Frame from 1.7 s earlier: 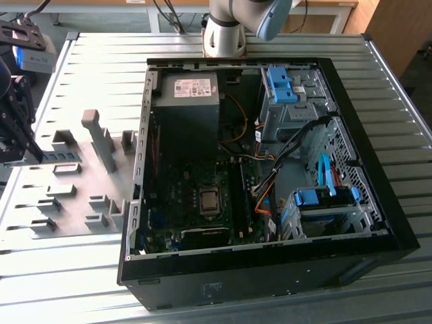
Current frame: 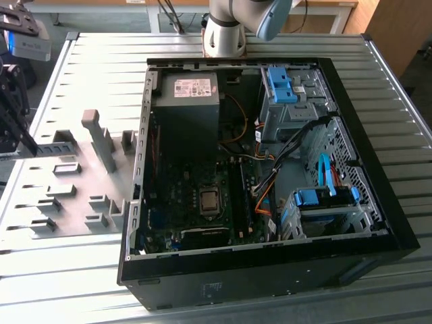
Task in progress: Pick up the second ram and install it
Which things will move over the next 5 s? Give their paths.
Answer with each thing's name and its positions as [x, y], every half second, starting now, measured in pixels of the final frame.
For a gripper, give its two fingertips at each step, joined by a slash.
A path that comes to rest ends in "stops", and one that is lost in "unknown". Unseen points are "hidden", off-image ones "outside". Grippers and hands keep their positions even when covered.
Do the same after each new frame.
blue RAM stick: [35, 151] [33, 148] [32, 146] [30, 143] [28, 141] [27, 140] [26, 139] [25, 137] [23, 135] [21, 133] [19, 131]
black robot gripper: [30, 153]/[32, 150] [29, 151]/[31, 148] [27, 149]/[29, 145] [25, 147]/[27, 143] [23, 144]/[25, 141] [22, 143]/[24, 140] [21, 142]/[23, 139] [20, 141]/[22, 137] [18, 139]/[20, 135] [16, 137]/[18, 133] [13, 134]/[15, 131]

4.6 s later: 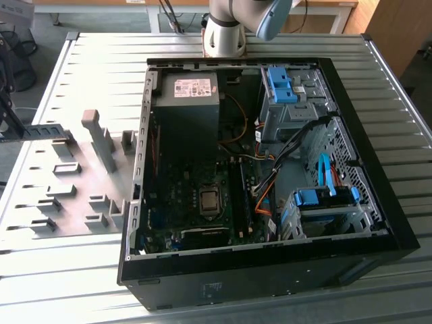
blue RAM stick: [21, 133] [18, 130] [15, 127] [12, 124] [8, 119] [5, 114] [1, 107] [0, 101] stops
black robot gripper: [16, 136]/[18, 133] [13, 133]/[15, 130] [10, 130]/[12, 127] [7, 128]/[9, 124] [3, 123]/[5, 120] [1, 120]/[3, 117] outside outside outside outside outside

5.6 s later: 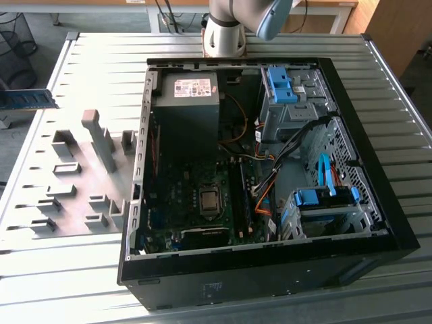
blue RAM stick: [3, 100] [5, 100] [9, 100] [12, 100] [16, 99] [20, 99] [24, 99] [28, 99] [32, 99] [37, 99] [41, 99]
black robot gripper: [0, 103]/[1, 100] [1, 103]/[3, 100] [3, 103]/[6, 100] [7, 103]/[9, 100] [11, 103]/[14, 100] [15, 103]/[17, 100] [18, 103]/[20, 100] [22, 103]/[24, 100] [27, 103]/[29, 100] [31, 103]/[33, 99] [36, 103]/[38, 99]

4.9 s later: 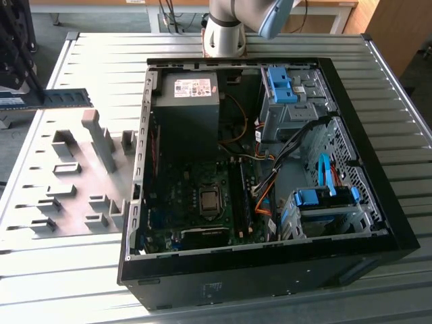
blue RAM stick: [40, 99] [44, 99] [49, 99] [54, 99] [58, 98] [62, 98] [66, 98] [70, 98] [73, 98] [78, 97] [82, 97]
black robot gripper: [35, 103]/[37, 99] [39, 103]/[41, 99] [44, 102]/[46, 99] [49, 102]/[51, 99] [53, 102]/[55, 99] [58, 102]/[60, 99] [61, 102]/[63, 99] [65, 102]/[67, 99] [69, 102]/[71, 98] [73, 102]/[75, 98] [77, 101]/[79, 98]

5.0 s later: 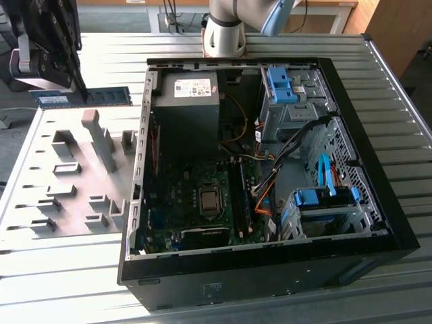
blue RAM stick: [82, 97] [86, 97] [91, 97] [96, 97] [101, 97] [106, 97] [111, 97] [119, 97] [126, 96] [132, 96] [138, 96]
black robot gripper: [77, 101]/[79, 98] [81, 101]/[83, 98] [86, 101]/[88, 98] [91, 101]/[93, 98] [96, 101]/[98, 98] [102, 101]/[103, 97] [107, 101]/[109, 97] [115, 101]/[116, 97] [121, 100]/[123, 97] [128, 100]/[129, 97] [134, 100]/[135, 97]

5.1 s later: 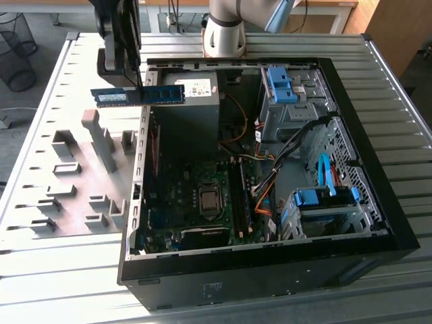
blue RAM stick: [139, 96] [142, 96] [145, 96] [149, 95] [152, 95] [158, 95] [164, 95] [170, 95] [176, 95] [181, 95] [185, 95]
black robot gripper: [135, 100]/[136, 97] [138, 100]/[140, 96] [141, 100]/[143, 96] [145, 99]/[146, 96] [148, 99]/[149, 96] [154, 99]/[155, 96] [160, 99]/[161, 96] [167, 99]/[167, 95] [172, 99]/[173, 95] [178, 99]/[179, 95] [182, 99]/[183, 95]

